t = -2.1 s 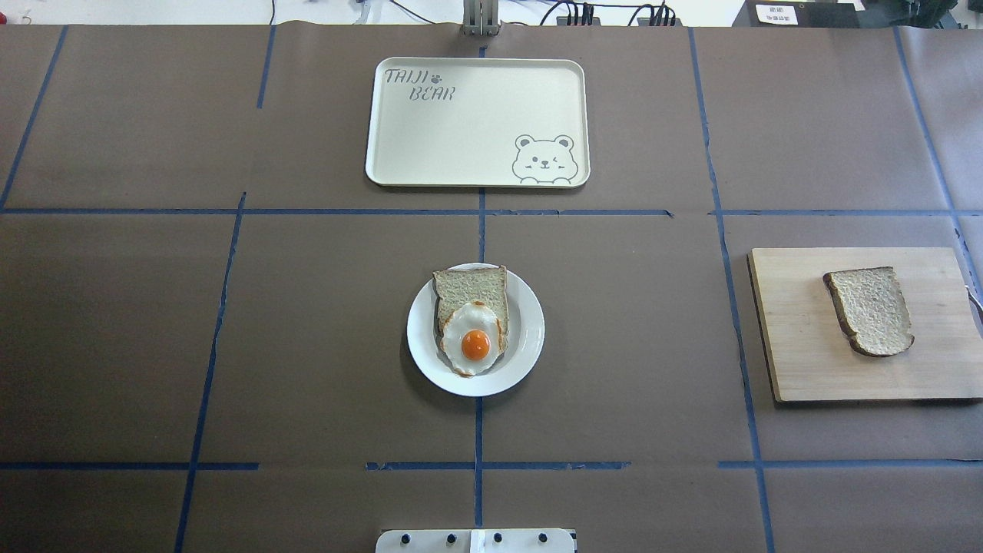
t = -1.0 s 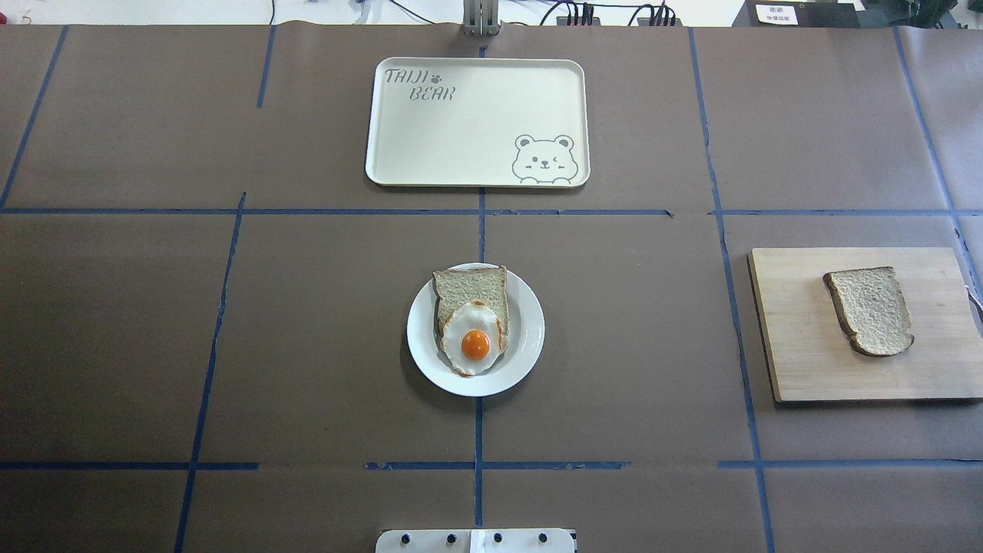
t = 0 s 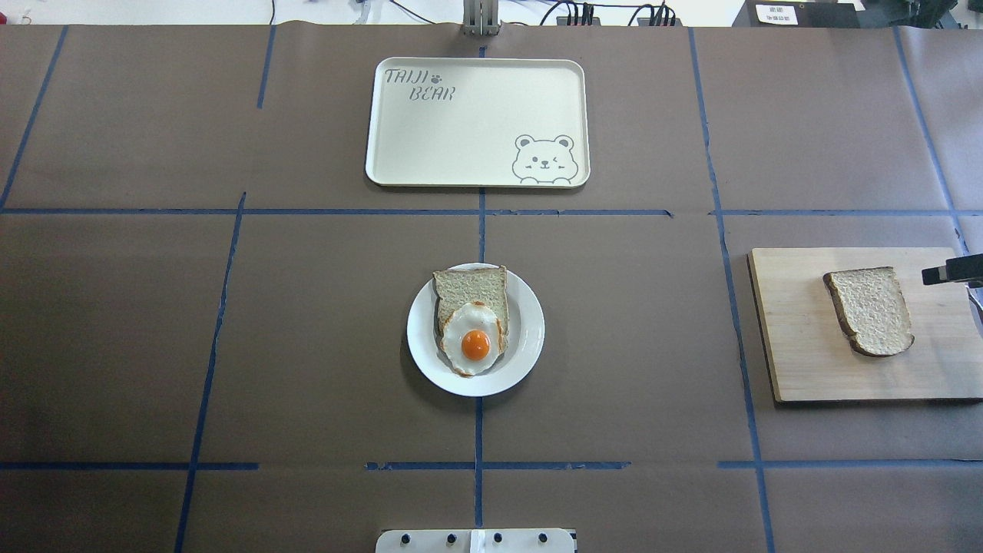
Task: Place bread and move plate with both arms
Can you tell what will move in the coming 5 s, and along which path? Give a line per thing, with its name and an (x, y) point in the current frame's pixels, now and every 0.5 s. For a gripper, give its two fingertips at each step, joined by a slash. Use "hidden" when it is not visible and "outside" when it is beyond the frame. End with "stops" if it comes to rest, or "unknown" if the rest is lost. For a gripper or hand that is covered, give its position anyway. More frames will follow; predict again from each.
plain bread slice: (869, 310) (869, 310) (869, 310) (869, 310) (869, 310) (868, 310) (865, 312) (855, 311) (823, 293) (735, 251) (592, 252)
robot's right gripper: (925, 276)/(968, 279) (892, 299)/(933, 299) (888, 310)/(926, 309) (883, 314)/(916, 313) (884, 315)/(912, 314) (889, 316)/(903, 316) (894, 318)/(901, 318) (893, 316)/(895, 316) (872, 304)/(873, 303) (777, 251)/(778, 251) (613, 238)/(614, 238)

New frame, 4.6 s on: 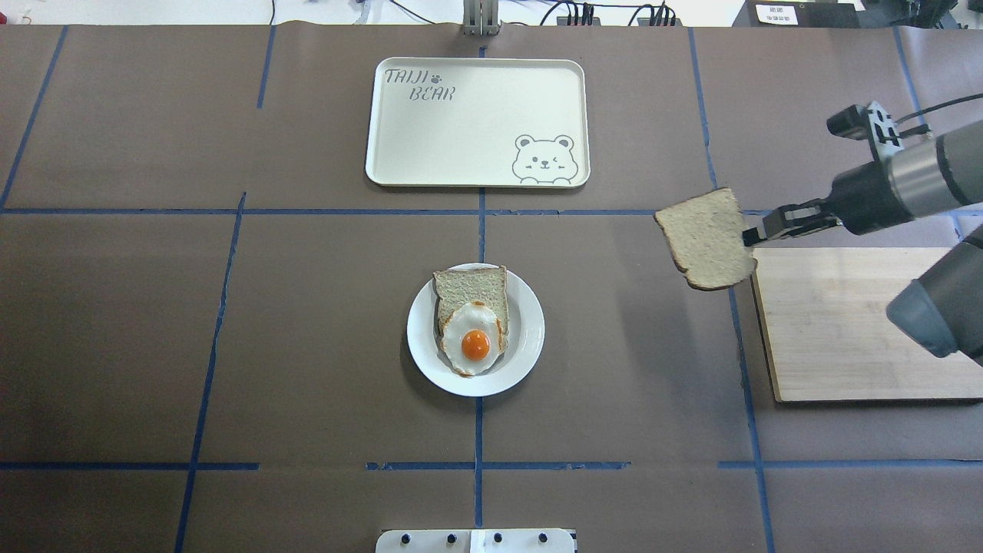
plain bread slice: (707, 238) (556, 257) (469, 288) (468, 308) (474, 314) stops
robot's left gripper: outside outside outside outside outside outside outside outside (42, 214)/(91, 219) (202, 268)/(248, 256) (336, 324)/(374, 301)
robot's right gripper: (741, 240)/(742, 240) (577, 249)/(579, 249) (495, 295)/(497, 295) (502, 315)/(504, 315) (508, 318)/(517, 318) (522, 287)/(565, 288) (652, 220)/(711, 213) (893, 217)/(944, 193) outside outside outside

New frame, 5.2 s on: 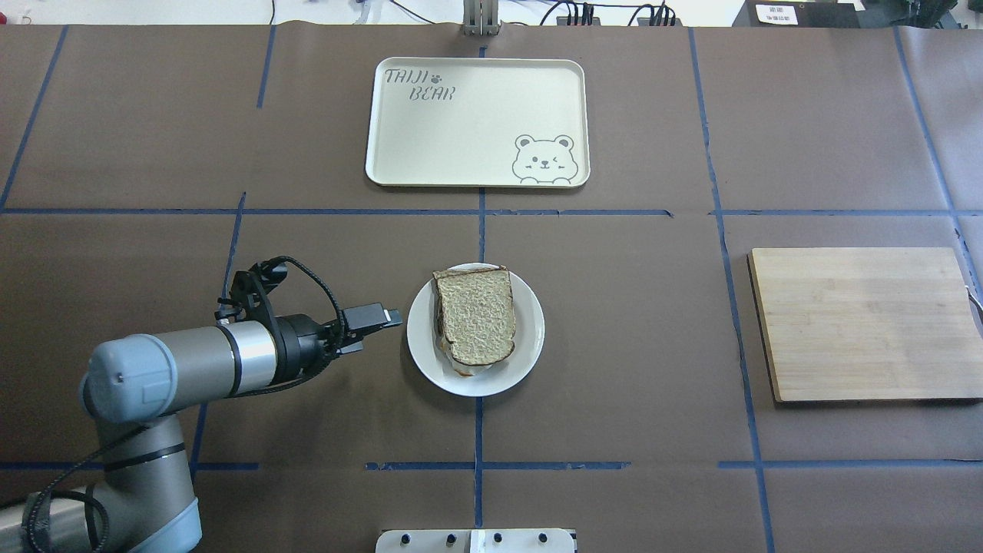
plain bread slice: (476, 315) (476, 315) (478, 314) (482, 312) (488, 303) (484, 229) (479, 135) (470, 92) stops
white round plate: (476, 329) (476, 329) (478, 328) (482, 326) (486, 320) (485, 249) (479, 154) (470, 107) stops
bread slice with fried egg: (472, 318) (472, 318) (473, 317) (477, 316) (483, 309) (479, 237) (473, 144) (465, 99) stops
robot's left gripper: (366, 339)/(403, 316) (408, 348)/(436, 325) (428, 342)/(443, 330) (435, 339)/(440, 334) (440, 330)/(441, 329) (439, 271)/(440, 270) (446, 161)/(447, 159) (438, 128)/(439, 126) (437, 131)/(439, 128) (429, 151)/(445, 112) (361, 181)/(390, 142)

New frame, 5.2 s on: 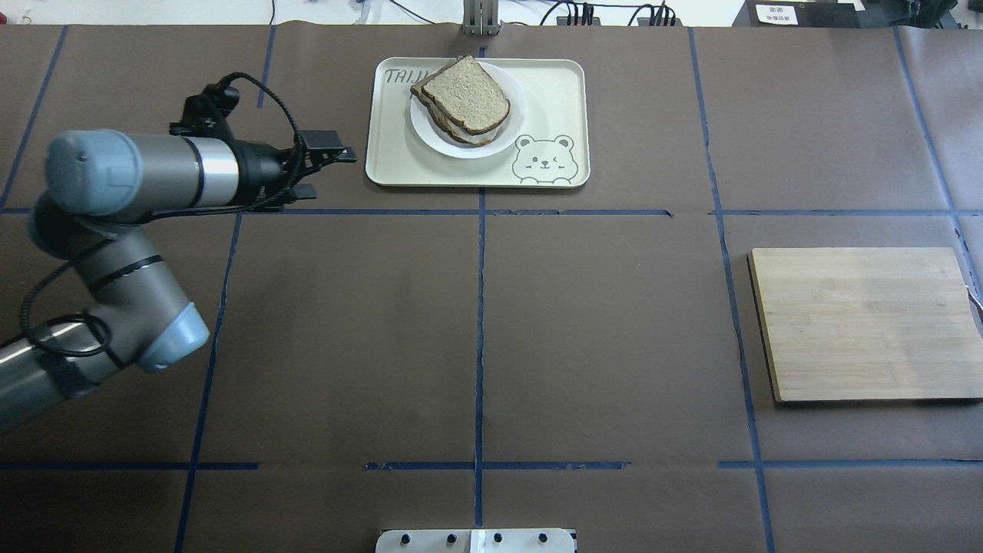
robot's left gripper: (316, 188)/(352, 154) (134, 188)/(186, 183) outside outside outside outside outside stops

